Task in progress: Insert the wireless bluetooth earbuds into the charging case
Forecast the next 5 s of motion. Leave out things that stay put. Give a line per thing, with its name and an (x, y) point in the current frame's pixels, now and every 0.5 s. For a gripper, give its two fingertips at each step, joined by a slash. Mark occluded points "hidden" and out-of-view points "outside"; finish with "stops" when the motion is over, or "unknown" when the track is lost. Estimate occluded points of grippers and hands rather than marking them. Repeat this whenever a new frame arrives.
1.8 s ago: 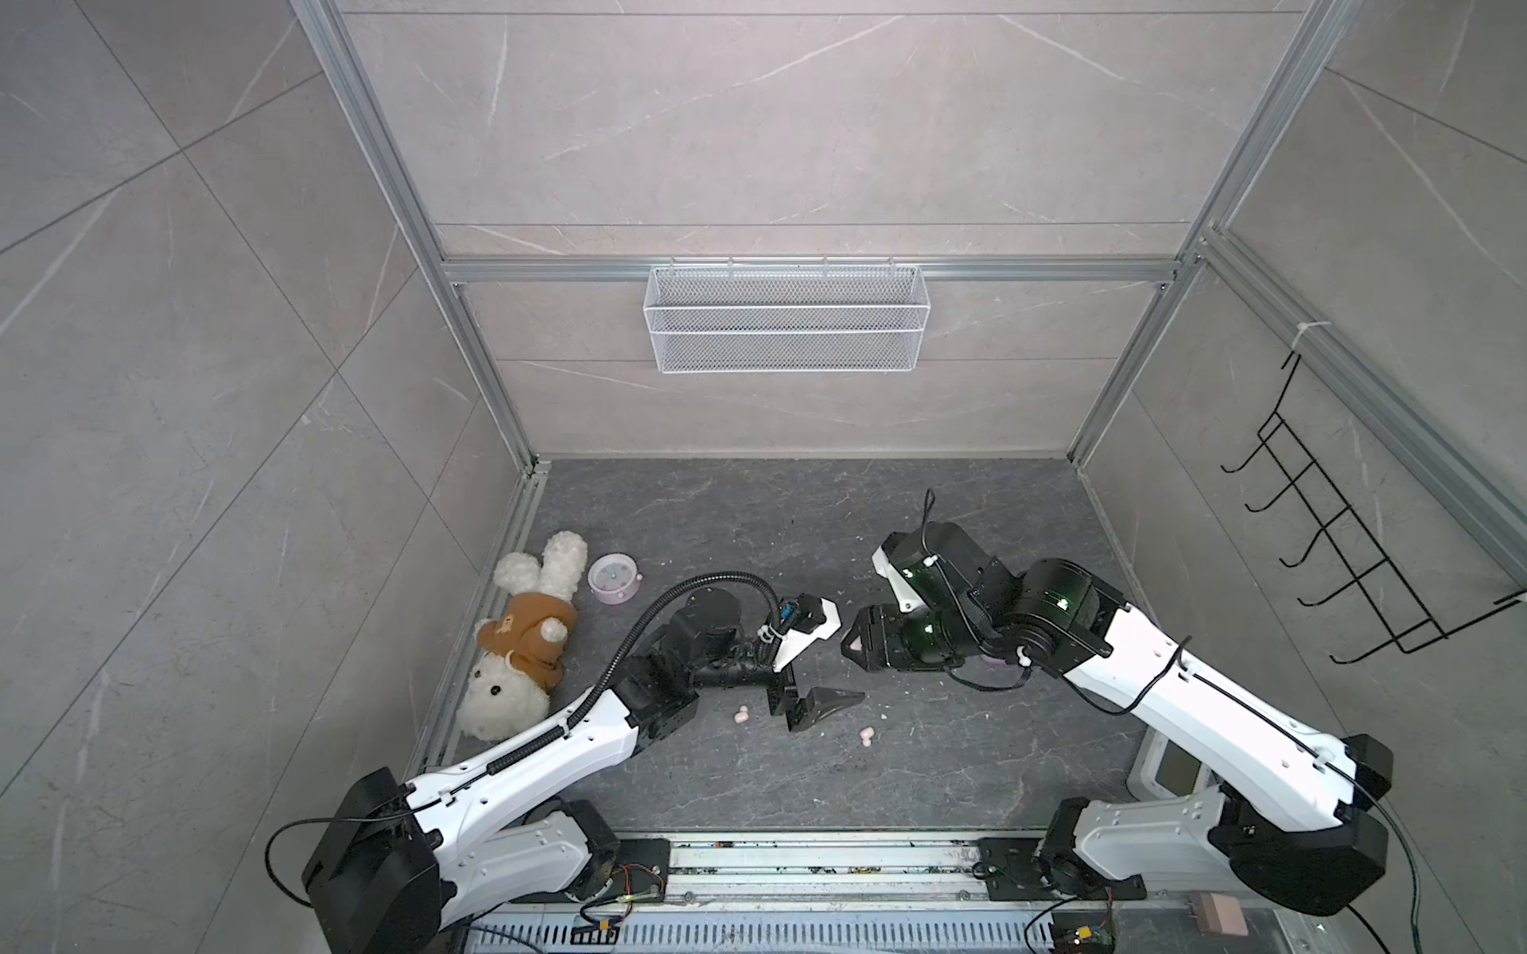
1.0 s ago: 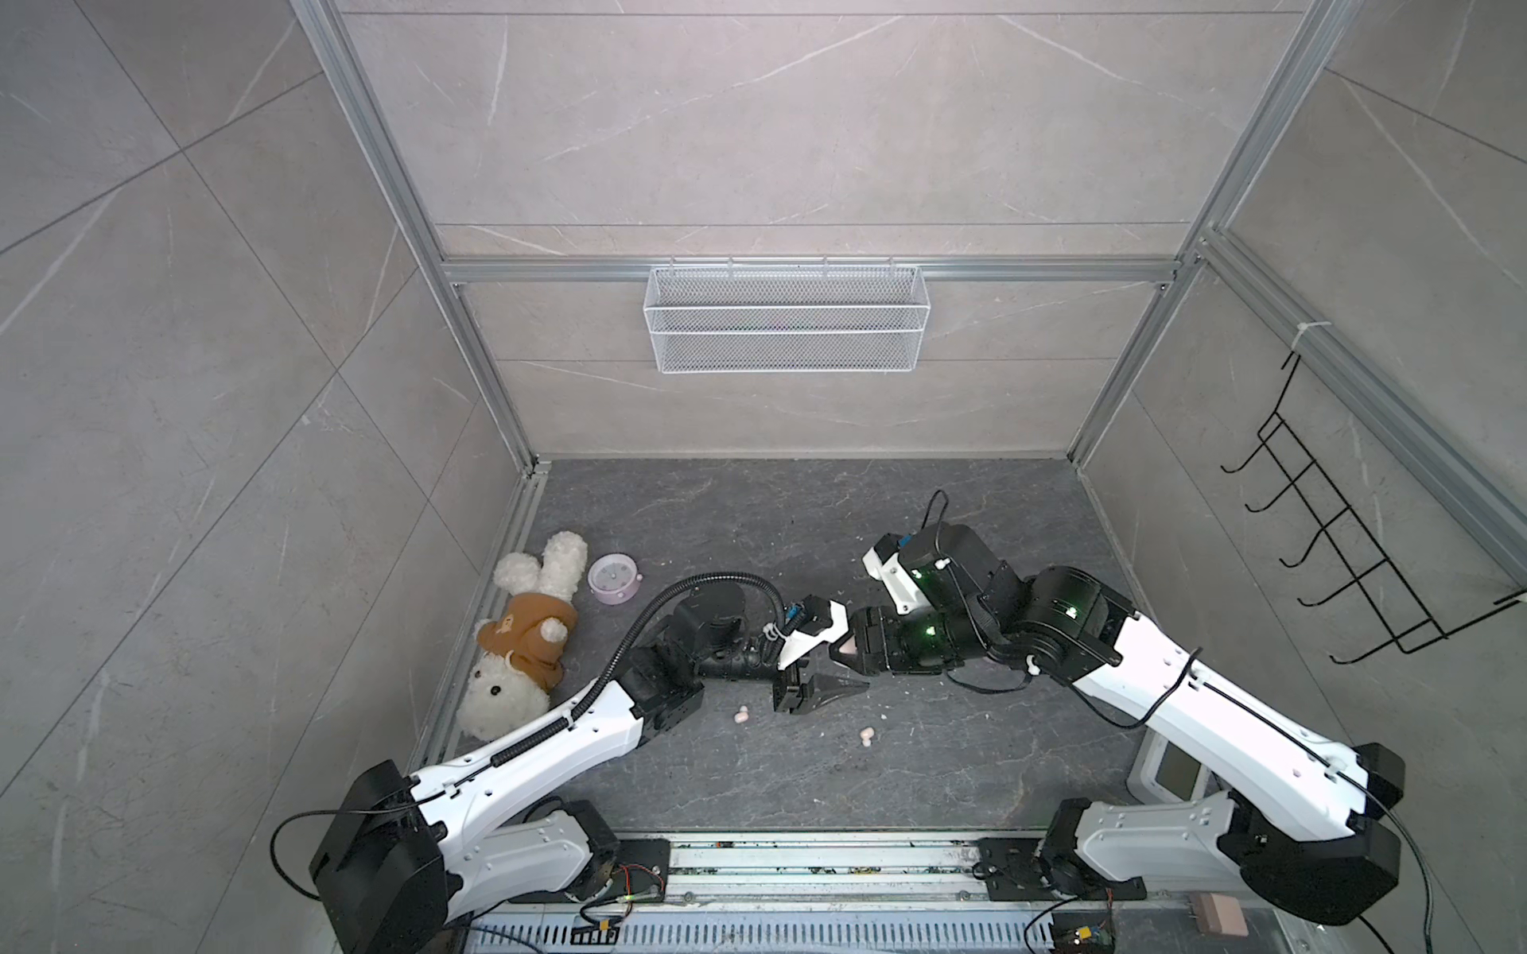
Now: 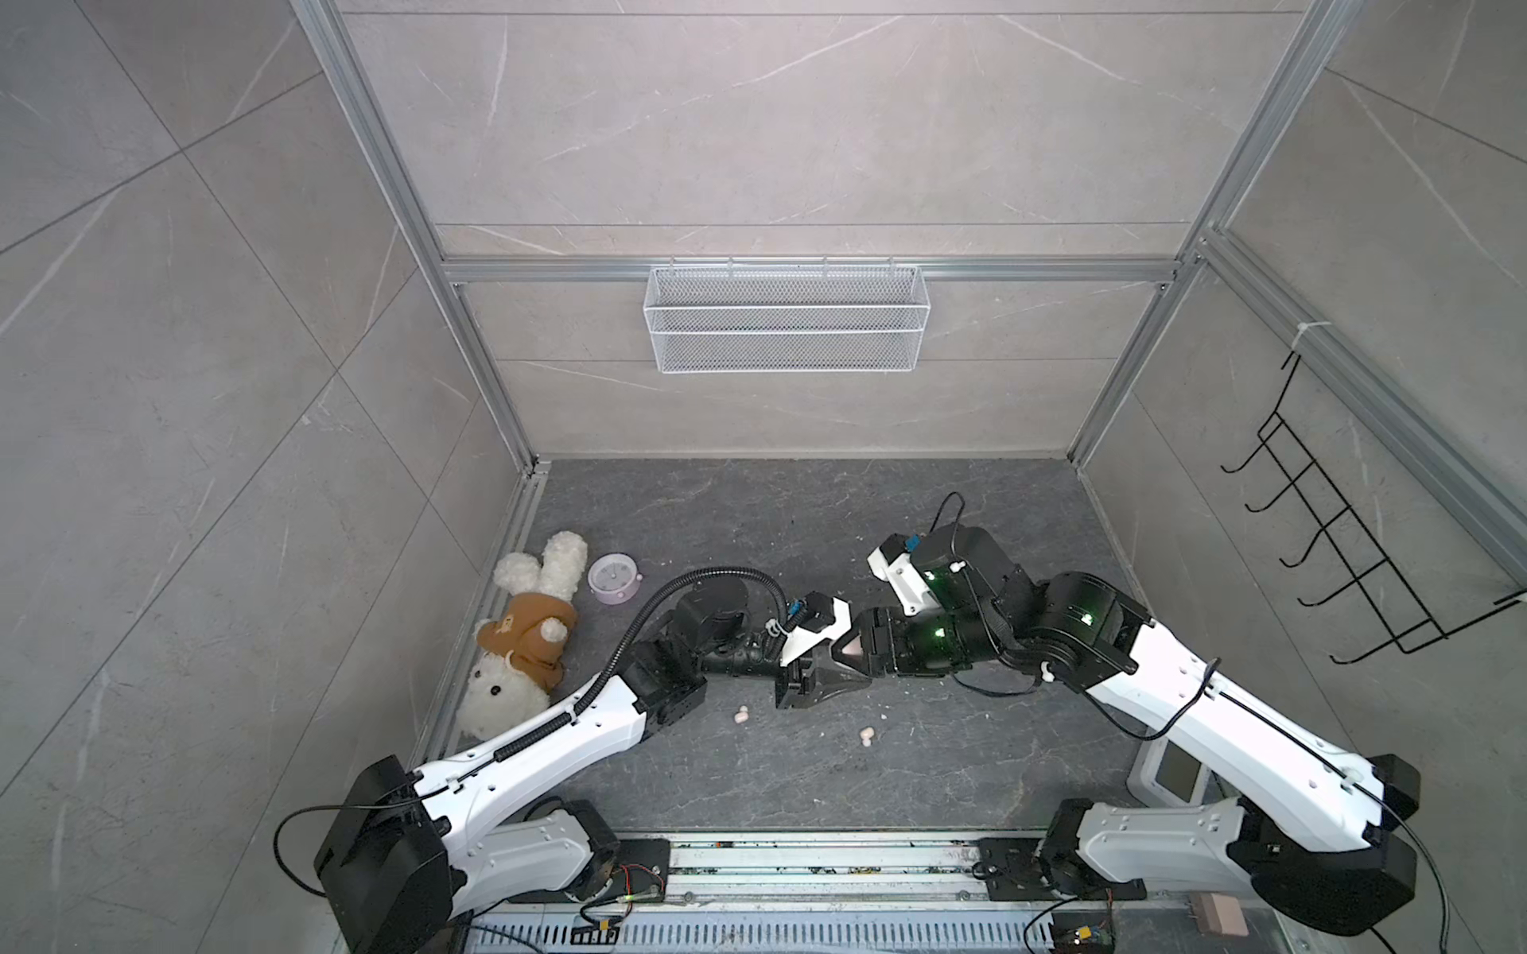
robot's right gripper: (834, 653)/(870, 654) (831, 655)/(866, 658) (826, 651)/(866, 654) (842, 640)/(886, 647) (885, 636)/(934, 625) (869, 676)/(914, 639) (867, 673)/(912, 633) (879, 640)/(932, 603) (872, 668)/(918, 627) (857, 672)/(907, 627) (873, 637)/(930, 600)

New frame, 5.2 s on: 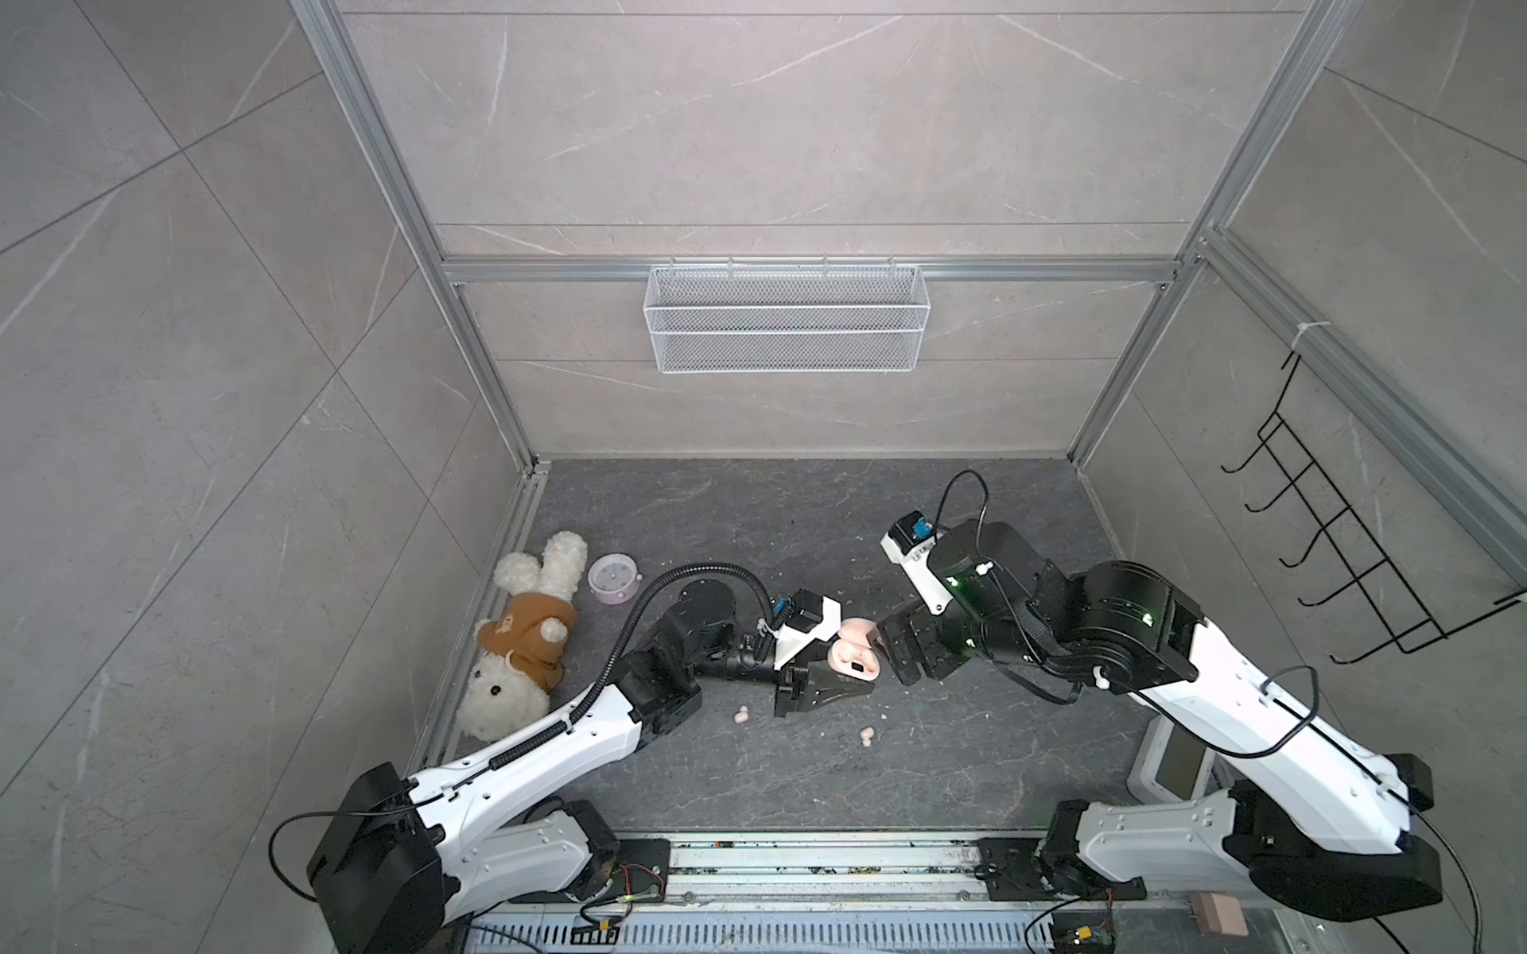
pink earbud charging case: (854, 649) (845, 637) (826, 641) (808, 646) (796, 651) (794, 653) (794, 653) (796, 652) (798, 650) (801, 647) (819, 632)
pink wireless earbud: (866, 735) (866, 735) (866, 735) (866, 735) (866, 735) (866, 737) (866, 739) (867, 734) (869, 724) (870, 715) (885, 682)
robot's left gripper: (870, 656)/(871, 689) (858, 640)/(864, 672) (827, 643)/(836, 674) (811, 650)/(821, 680) (806, 651)/(817, 682) (806, 651)/(817, 681) (805, 653)/(817, 683) (804, 652)/(816, 681) (804, 651)/(816, 680) (807, 651)/(819, 680) (823, 636)/(835, 663)
robot's right gripper: (871, 638)/(928, 601) (878, 651)/(933, 617) (891, 669)/(954, 669) (882, 699)/(933, 729) (859, 716)/(893, 741) (857, 728)/(878, 743) (860, 731)/(876, 743) (860, 727)/(875, 738) (863, 730)/(872, 736) (865, 717)/(873, 724) (878, 650)/(886, 656)

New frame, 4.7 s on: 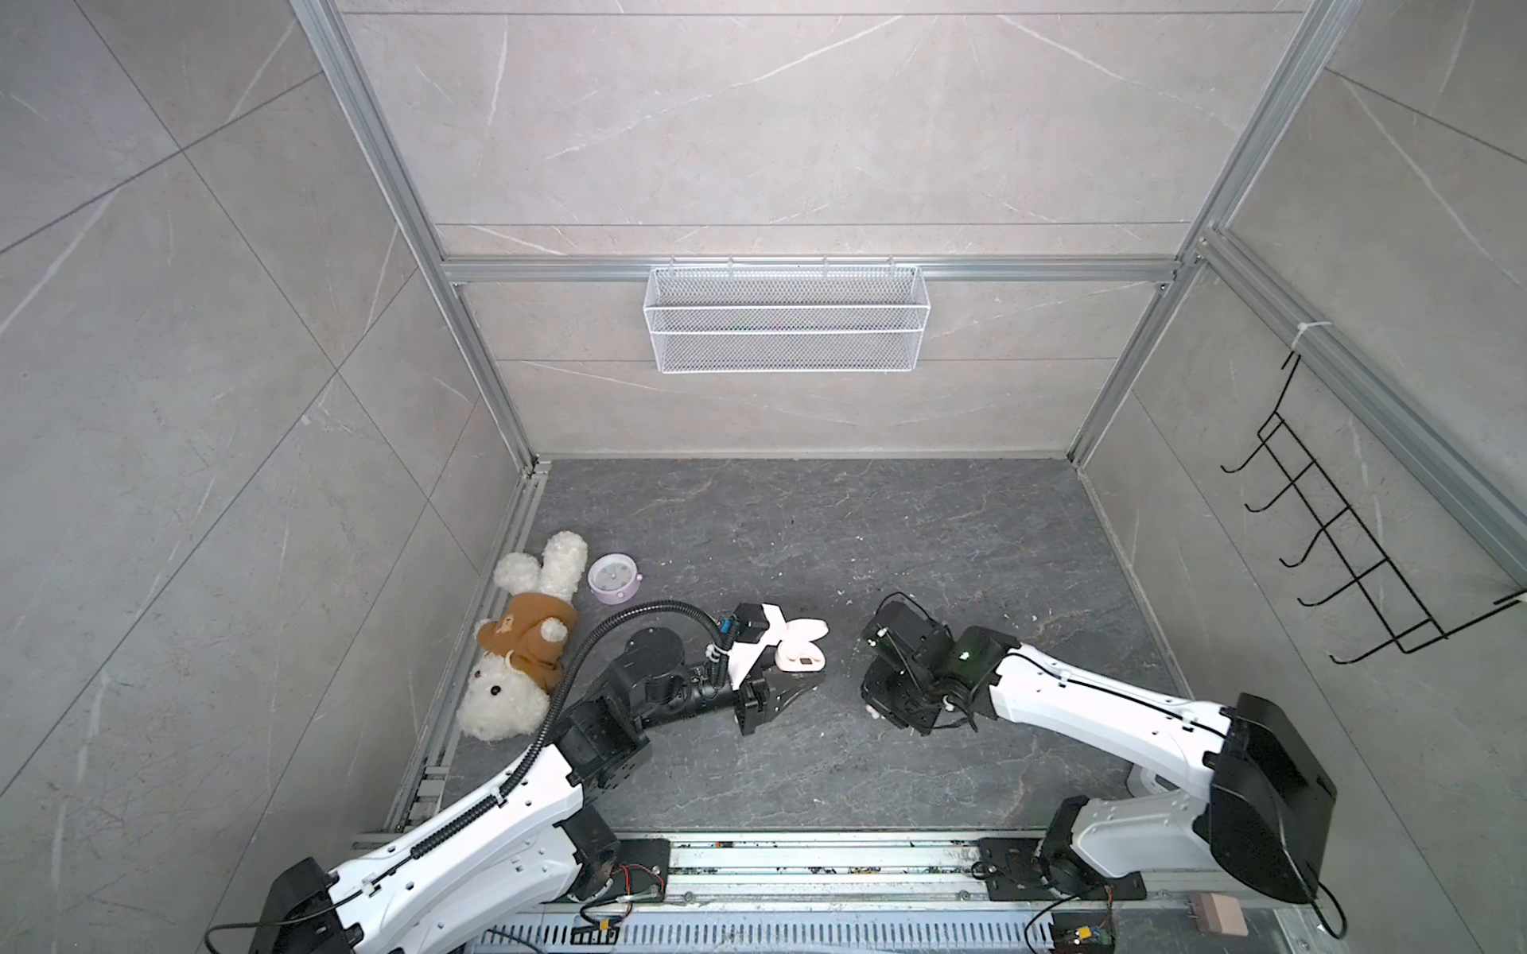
pink earbud charging case: (802, 646) (831, 622) (859, 599) (880, 587) stops
pink wireless earbud: (871, 711) (895, 662) (919, 613) (912, 605) (896, 603) (892, 601) (892, 601) (889, 599) (883, 599) (877, 601) (872, 604)
robot's left gripper: (811, 648)/(823, 676) (829, 623)/(841, 650) (869, 600)/(877, 629) (896, 598)/(899, 626) stops
robot's right gripper: (869, 700)/(877, 706) (895, 628)/(903, 634) (928, 584)/(935, 586) (907, 594)/(912, 594) (891, 596)/(897, 596) (888, 594)/(894, 594) (887, 593)/(893, 593) (885, 594)/(897, 595) (879, 592)/(899, 593) stops

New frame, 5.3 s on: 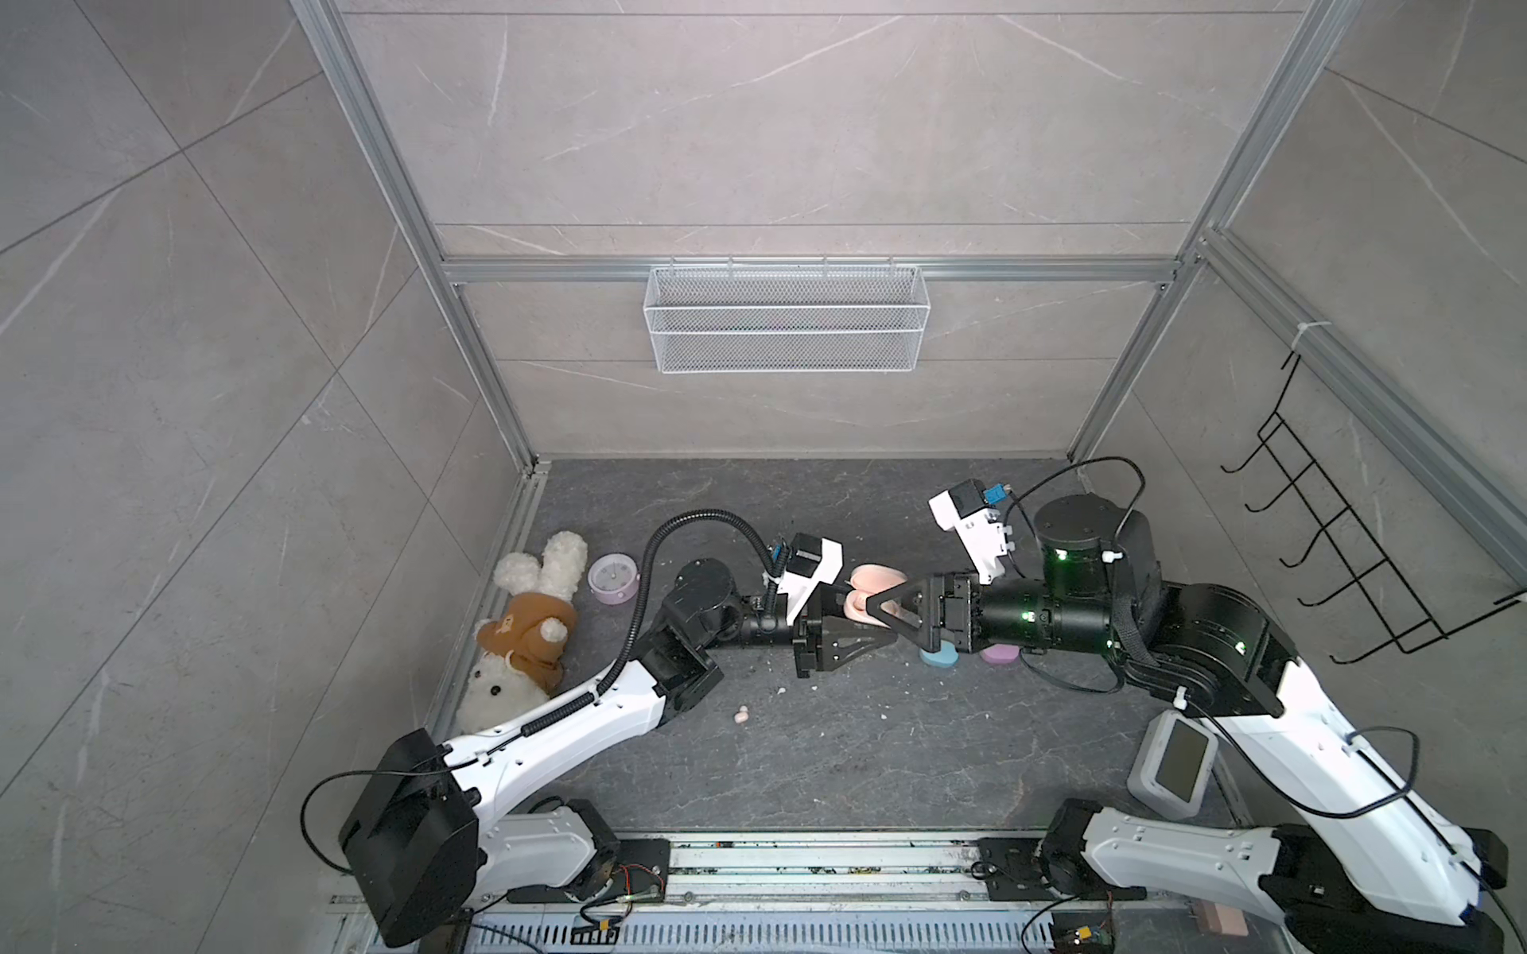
pink earbud charging case: (873, 594) (817, 598) (756, 601) (723, 606) (697, 618) stops
pink wireless earbud: (868, 606) (819, 610) (763, 613) (732, 616) (709, 630) stops
robot's left gripper: (891, 605)/(894, 635) (814, 596)/(823, 624) (769, 603)/(784, 629) (733, 602)/(752, 628) (714, 613)/(734, 639) stops
robot's right gripper: (867, 605)/(900, 600) (862, 639)/(898, 632) (806, 714)/(852, 707) (756, 708)/(802, 705) (725, 709)/(770, 696) (732, 724)/(774, 705) (776, 714)/(815, 694) (799, 701)/(841, 686) (763, 686)/(799, 695) (760, 689)/(786, 697) (759, 696)/(780, 702)

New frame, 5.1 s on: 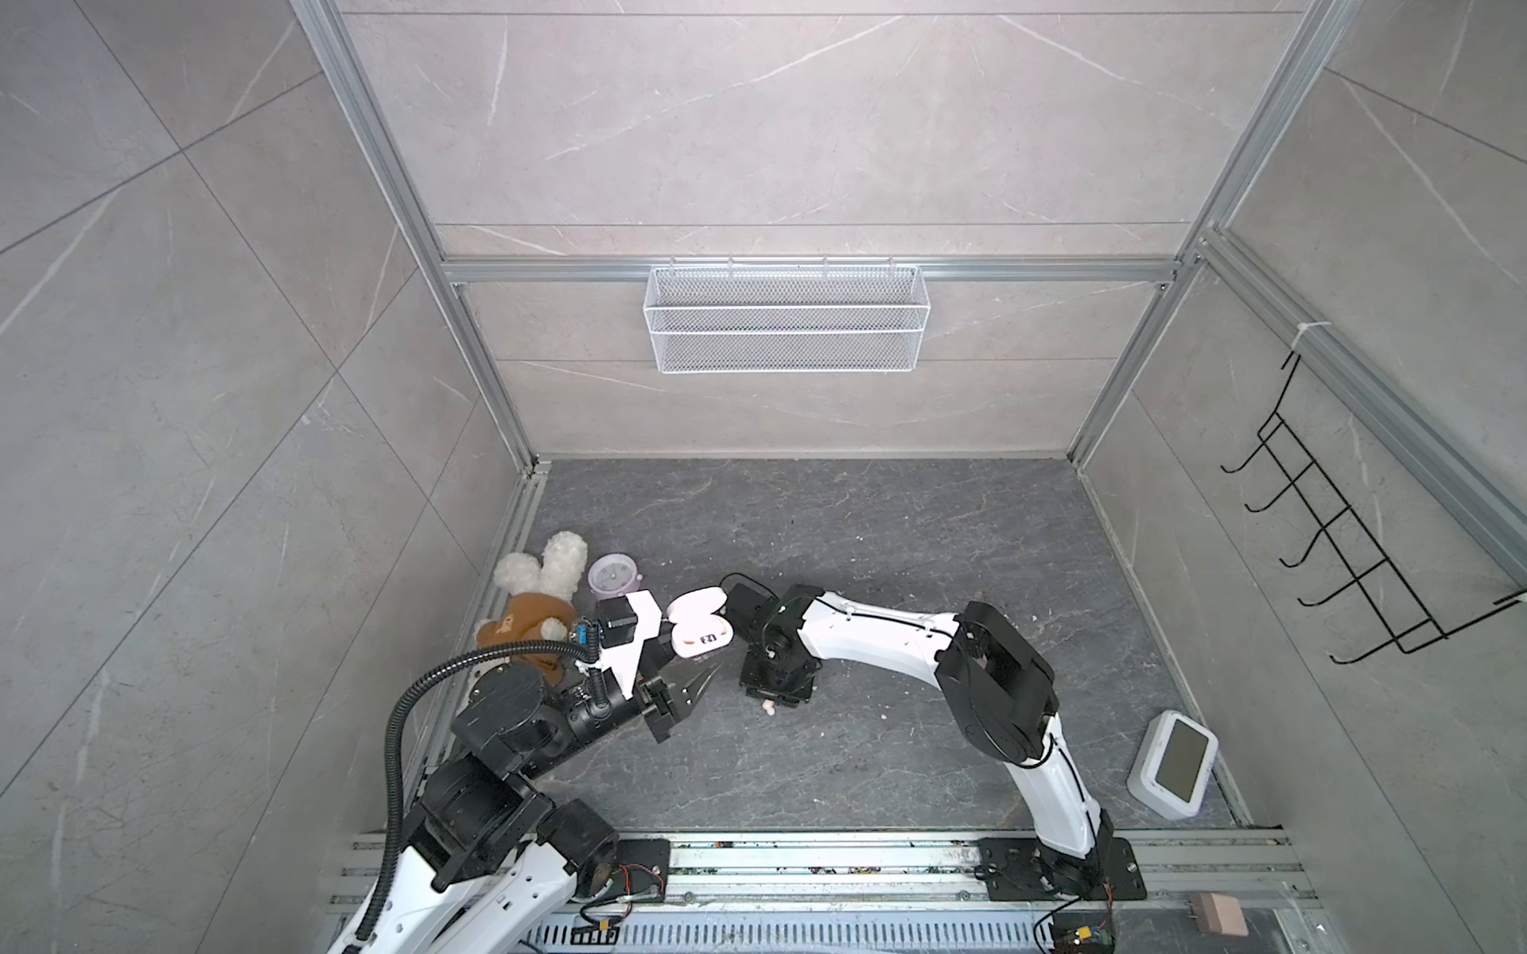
pink earbud charging case: (699, 622) (697, 622) (697, 622) (697, 622) (728, 602) (758, 581) (783, 565) (804, 553) (816, 547) stops
pink wireless earbud: (711, 634) (709, 634) (709, 634) (709, 634) (738, 614) (769, 593) (795, 577) (814, 565) (826, 559) hidden hidden
pink wireless earbud: (768, 704) (770, 706) (773, 708) (773, 708) (810, 671) (846, 633) (871, 588) (872, 555) (851, 548) (826, 548) (809, 549)
robot's left gripper: (718, 617)/(737, 645) (716, 617)/(734, 646) (716, 617)/(734, 646) (716, 617)/(735, 645) (737, 605)/(755, 631) (774, 583)/(790, 607) (798, 570)/(812, 595) (819, 556)/(831, 582) (834, 550)/(844, 576) stops
robot's right gripper: (759, 697)/(779, 702) (765, 700)/(780, 703) (768, 702)/(778, 704) (771, 702)/(779, 703) (804, 665)/(812, 669) (846, 620)/(853, 624) (872, 568)/(880, 572) (868, 539)/(875, 542) (847, 530)/(852, 533) (821, 538)/(827, 541) (805, 543)/(811, 546)

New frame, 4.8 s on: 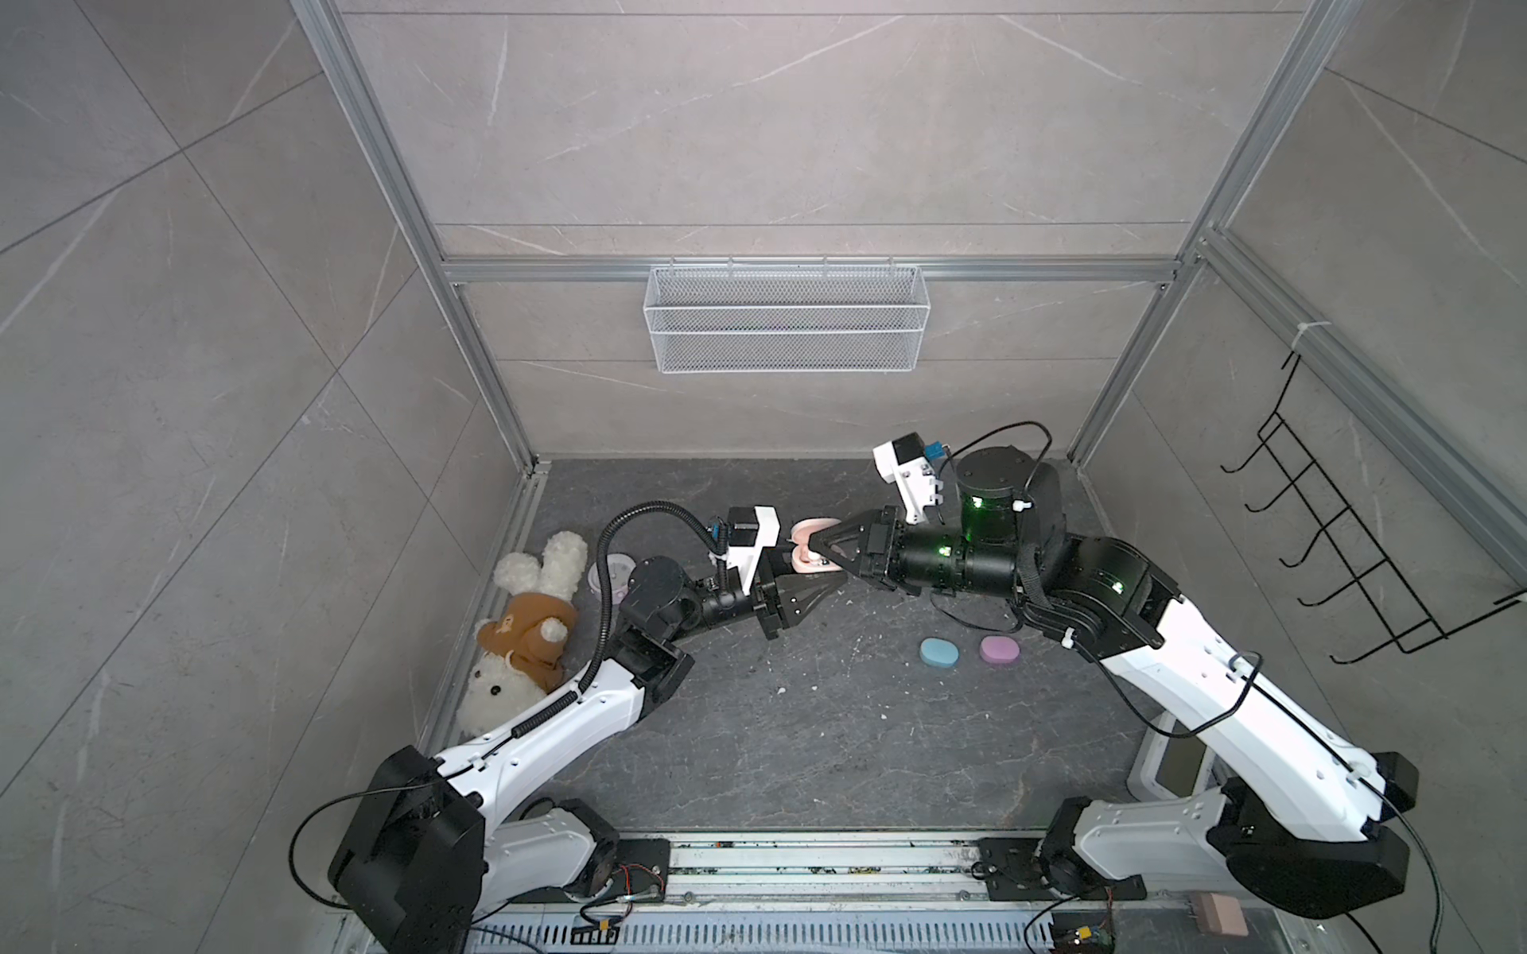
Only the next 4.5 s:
pink wireless earbud: (811, 549) (806, 549) (802, 549) (800, 552) (799, 557) (799, 560) (801, 562) (802, 568) (802, 574) (802, 585)
robot's left gripper: (835, 550)/(844, 576) (834, 550)/(843, 577) (833, 551)/(843, 578) (833, 551)/(843, 579) (833, 554)/(843, 581) (833, 554)/(843, 581) (833, 555)/(843, 581) (831, 554)/(841, 581) (829, 563)/(838, 590) (830, 581)/(837, 612)
robot's right gripper: (810, 542)/(815, 545) (804, 542)/(809, 546) (802, 540)/(807, 543) (798, 544)/(804, 547) (798, 547)/(806, 551) (798, 545)/(809, 552) (802, 545)/(816, 553) (812, 557)/(831, 565) (846, 556)/(878, 563) (837, 511)/(872, 520)

